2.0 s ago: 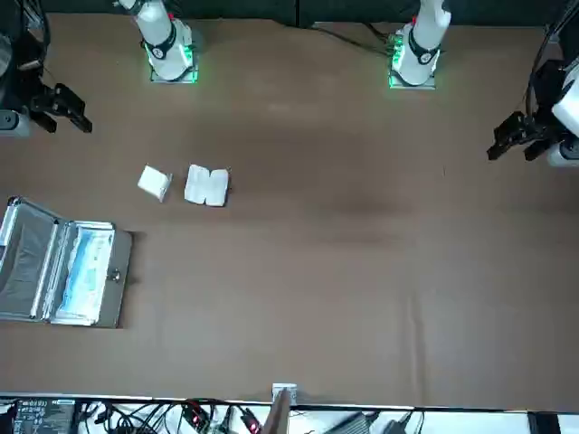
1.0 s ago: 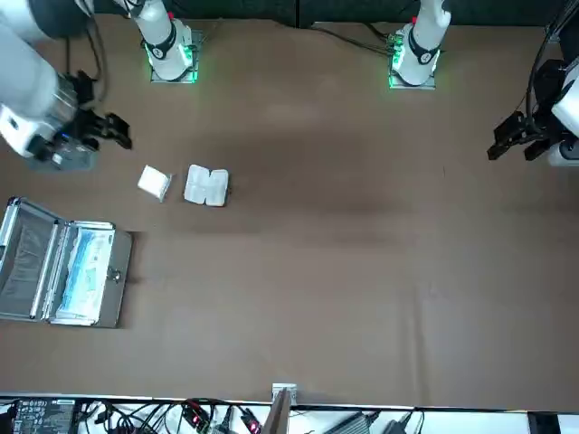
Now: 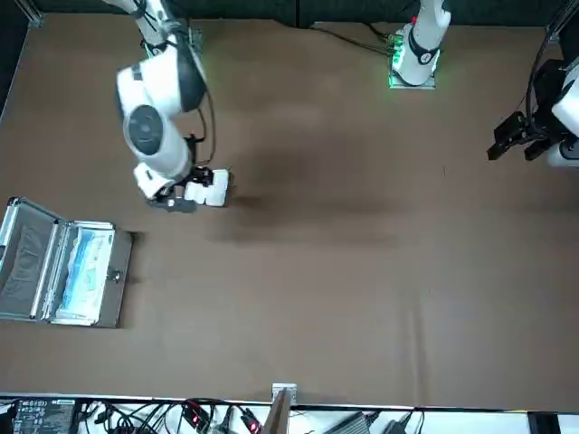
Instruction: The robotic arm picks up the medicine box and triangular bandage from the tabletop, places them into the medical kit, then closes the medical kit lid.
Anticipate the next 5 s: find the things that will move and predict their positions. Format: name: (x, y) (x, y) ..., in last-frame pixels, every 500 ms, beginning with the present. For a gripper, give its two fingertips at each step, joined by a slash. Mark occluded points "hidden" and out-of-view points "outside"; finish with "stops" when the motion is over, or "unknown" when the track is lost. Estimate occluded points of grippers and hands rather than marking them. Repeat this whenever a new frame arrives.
white plastic medicine box: (206, 185) (206, 185) (206, 185) (206, 185) (203, 184) (187, 184) (155, 195) (119, 217) (83, 239) (63, 246) (60, 241)
left gripper: (210, 183)/(186, 184) (237, 185)/(214, 186) (231, 187)/(215, 187) (225, 188)/(215, 187) (219, 188)/(212, 187) (203, 190)/(197, 188) (172, 201)/(166, 199) (138, 222)/(131, 220) (104, 244)/(97, 242) (85, 250)/(78, 248) (82, 246)/(75, 244)

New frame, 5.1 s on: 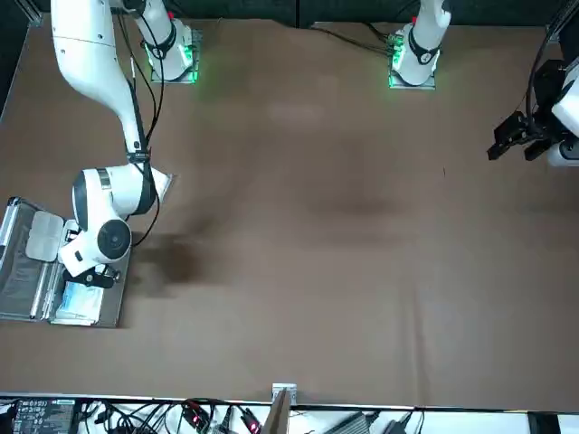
left gripper: (81, 245)/(74, 243) (83, 248)/(76, 246) (92, 247)/(73, 246) (106, 241)/(77, 242) (123, 225)/(91, 227) (147, 211)/(118, 208) (170, 196)/(145, 189) (172, 192)/(148, 184) (167, 191)/(149, 184) (162, 189)/(151, 185) (158, 192)/(149, 189)

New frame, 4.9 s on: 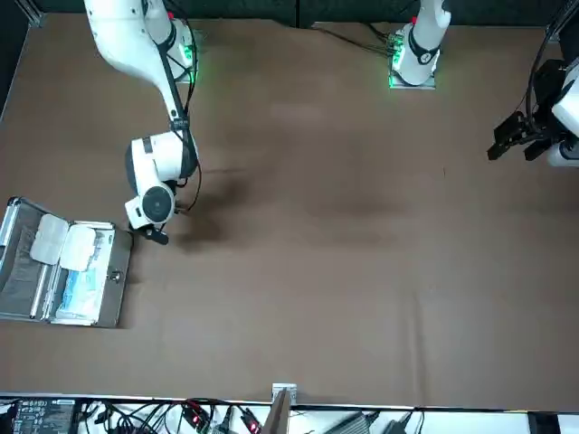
white wrapped triangular bandage: hidden (156, 211) (106, 237) (68, 273) (57, 284) (54, 282) (54, 282) (61, 284) (74, 286) stops
left gripper: (158, 189)/(149, 185) (154, 210)/(146, 206) (105, 233)/(96, 231) (73, 266)/(64, 265) (63, 276)/(54, 275) (58, 275)/(50, 274) (56, 276)/(48, 274) (64, 281)/(53, 280) (76, 288)/(60, 290) (76, 279)/(57, 281) (59, 252)/(49, 260)

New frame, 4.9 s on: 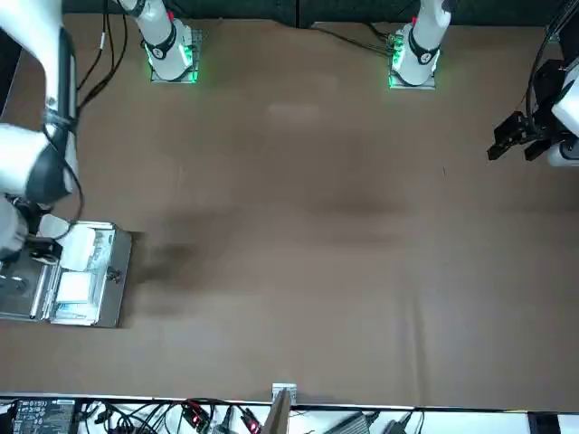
white plastic medicine box: (63, 243) (63, 243) (64, 243) (66, 244) (78, 247) hidden hidden hidden hidden hidden hidden
silver medical kit with hinged lid: (62, 268) (62, 268) (63, 268) (66, 268) (82, 271) stops
left gripper: (59, 252)/(49, 260) outside outside (10, 234)/(6, 240) (44, 247)/(40, 253) (70, 242)/(65, 247) (105, 224)/(97, 229) (126, 201)/(117, 203) (105, 171)/(86, 170) (95, 161)/(67, 159) (84, 152)/(47, 147)

